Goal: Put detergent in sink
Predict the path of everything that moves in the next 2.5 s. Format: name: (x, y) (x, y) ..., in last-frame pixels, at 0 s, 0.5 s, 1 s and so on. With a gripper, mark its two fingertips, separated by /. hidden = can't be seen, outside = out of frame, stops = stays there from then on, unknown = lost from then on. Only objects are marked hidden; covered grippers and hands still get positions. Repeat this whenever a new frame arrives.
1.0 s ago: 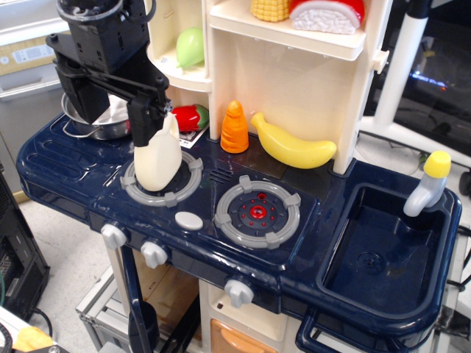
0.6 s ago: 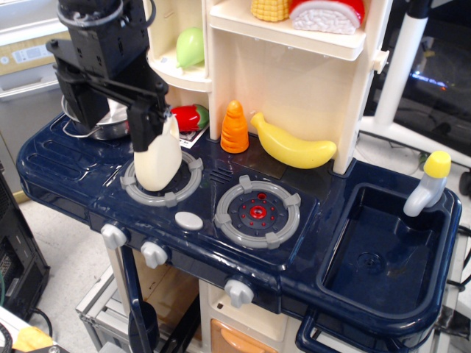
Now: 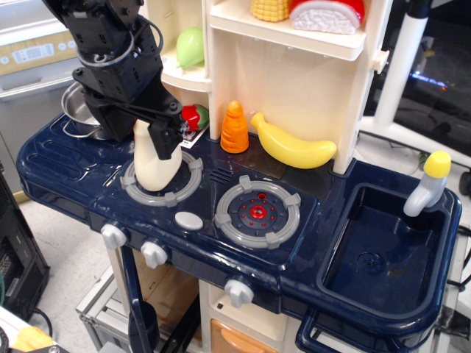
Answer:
cream detergent bottle: (158, 153) (163, 154) (188, 160) (283, 194) (371, 243) (369, 247)
black robot gripper: (120, 140)/(166, 158) (137, 146)/(178, 164) (162, 157)/(197, 170) (257, 188)/(300, 199) (346, 237)/(393, 249) (339, 232)/(397, 248)

